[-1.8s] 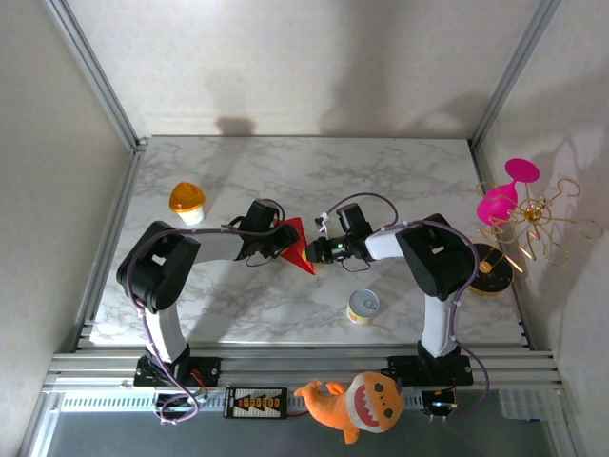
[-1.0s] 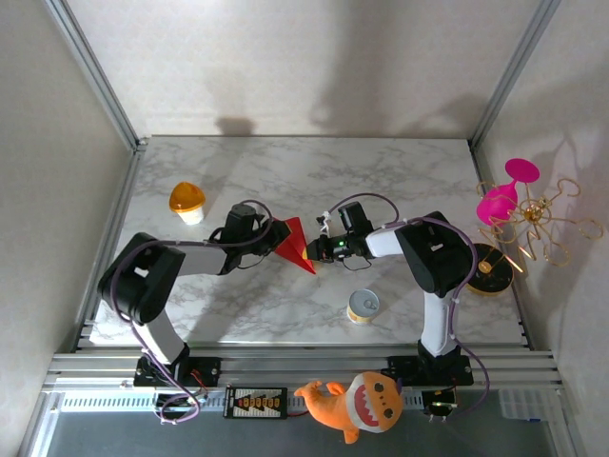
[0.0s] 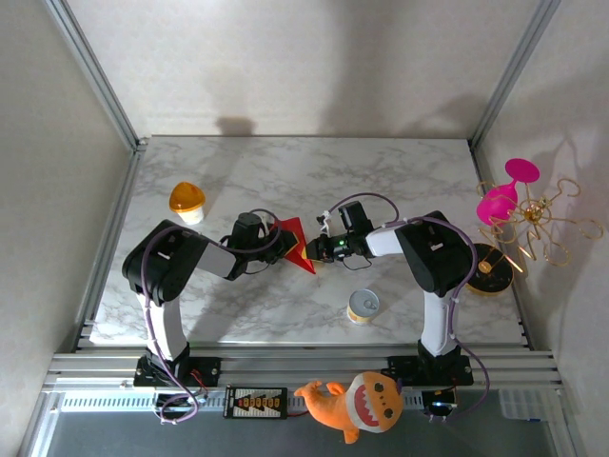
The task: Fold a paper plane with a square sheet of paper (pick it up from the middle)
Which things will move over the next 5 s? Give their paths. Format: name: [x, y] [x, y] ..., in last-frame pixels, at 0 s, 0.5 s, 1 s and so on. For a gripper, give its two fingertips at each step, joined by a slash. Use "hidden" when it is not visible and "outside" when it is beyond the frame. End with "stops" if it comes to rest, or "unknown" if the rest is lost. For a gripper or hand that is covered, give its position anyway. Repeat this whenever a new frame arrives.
robot's right gripper: [304, 257]/[305, 257] [305, 257]/[305, 257] [305, 257]/[306, 257] [304, 256]/[306, 257] [308, 257]/[312, 258] [310, 259]/[312, 259] [309, 245]/[312, 246] [302, 257]/[303, 257] [304, 259]/[305, 259] stops

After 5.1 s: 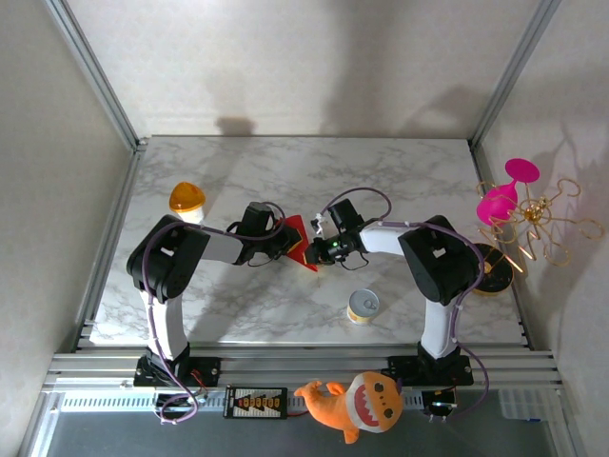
robot's left gripper: [299, 244]/[301, 241] [299, 244]/[301, 241] [299, 244]/[301, 241] [299, 244]/[301, 241] [299, 243]/[302, 240] [298, 246]/[301, 244] [296, 245]/[299, 243] [288, 237]/[291, 235] [271, 221]/[274, 219] [261, 204]/[265, 202] [285, 227]/[287, 226]

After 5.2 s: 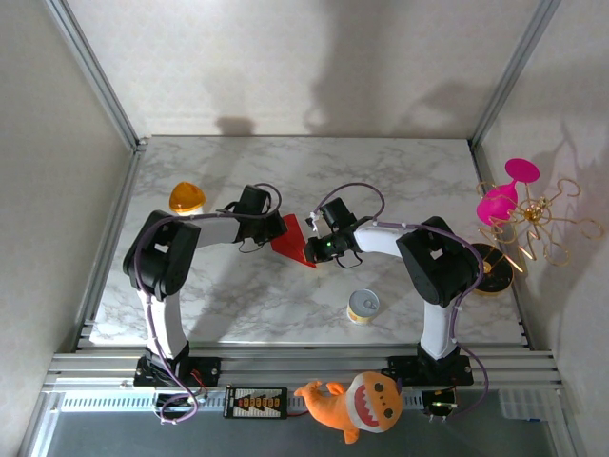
red folded paper: [289, 239] [289, 239] [289, 239] [289, 239] [289, 239] [289, 239] [288, 239] [288, 239] [287, 232] [285, 216] [283, 211]
robot's left gripper: [283, 231]/[285, 230] [283, 231]/[283, 231] [283, 231]/[283, 231] [283, 231]/[283, 231] [283, 231]/[283, 231] [283, 231]/[284, 230] [270, 216]/[279, 207] [255, 240]/[268, 223] [253, 235]/[266, 217] [264, 219]/[273, 205] [283, 212]/[287, 206]
robot's right gripper: [308, 259]/[309, 259] [301, 248]/[303, 248] [291, 240]/[292, 240] [293, 246]/[293, 246] [303, 259]/[303, 259] [315, 270]/[316, 270] [305, 236]/[313, 237] [294, 232]/[300, 232] [295, 230]/[295, 230] [293, 207]/[293, 207] [293, 202]/[293, 202]

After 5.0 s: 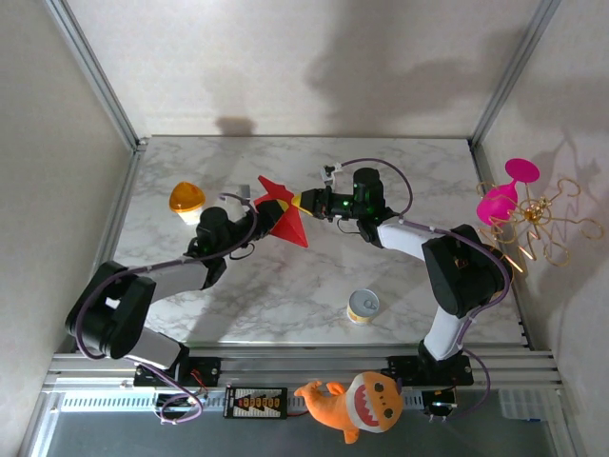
red folded paper: [283, 211] [283, 209] [282, 208] [275, 197] [254, 205] [273, 224] [281, 232] [285, 232] [284, 232] [285, 232] [291, 234]
robot's left gripper: [282, 212]/[287, 206] [287, 206]/[290, 203] [286, 205]/[287, 204] [277, 194]/[279, 194] [263, 204]/[265, 205] [271, 224]/[274, 225] [287, 232]/[297, 234] [314, 229]/[325, 228] [271, 234]/[277, 233] [270, 238]/[274, 236] [282, 242]/[283, 242]
robot's right gripper: [293, 202]/[293, 202] [293, 201]/[293, 201] [299, 198]/[302, 203] [330, 190]/[349, 194] [344, 194]/[373, 200] [358, 194]/[387, 204] [365, 191]/[393, 204] [371, 190]/[397, 205] [356, 201]/[381, 214] [343, 209]/[365, 222] [320, 223]/[336, 235]

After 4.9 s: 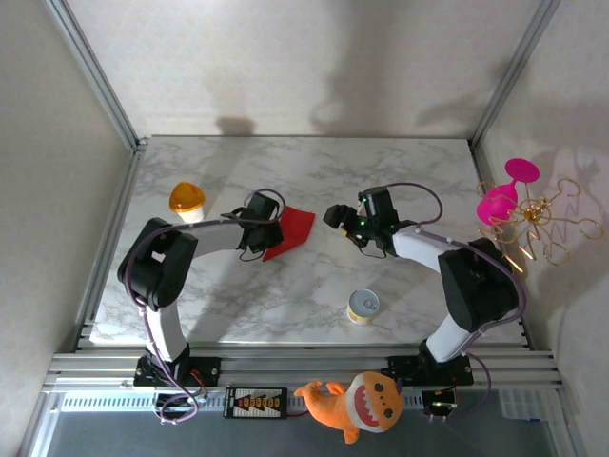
red folded paper: [288, 233] [302, 237] [305, 238] [305, 238] [305, 237] [305, 237] [313, 235] [318, 234] [320, 234] stops
robot's left gripper: [276, 239]/[277, 239] [294, 244]/[295, 244] [294, 244]/[295, 244] [294, 244]/[295, 244] [294, 244]/[295, 244] [294, 244]/[296, 244] [279, 240]/[289, 236] [285, 234]/[310, 238] [304, 242]/[322, 255] [308, 244]/[319, 254] [311, 248]/[314, 251]
robot's right gripper: [326, 219]/[342, 232] [318, 234]/[328, 243] [316, 241]/[325, 250] [311, 238]/[318, 247] [311, 239]/[316, 246] [310, 242]/[313, 246] [316, 246]/[316, 246] [325, 244]/[325, 244] stops

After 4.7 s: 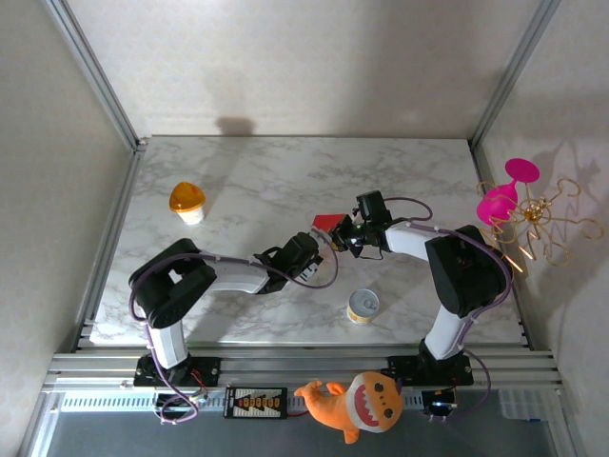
robot's left gripper: [308, 246]/[317, 254] [312, 250]/[313, 252] [315, 256]/[315, 256] [315, 257]/[315, 257] [317, 253]/[317, 253] [319, 256]/[319, 256] [319, 259]/[319, 259] [320, 259]/[320, 259] [319, 258]/[322, 257] stops
robot's right gripper: [326, 241]/[326, 241] [325, 234]/[332, 244] [334, 221]/[345, 238] [338, 224]/[351, 241] [339, 224]/[353, 237] [333, 233]/[350, 241] [325, 238]/[347, 245] stops

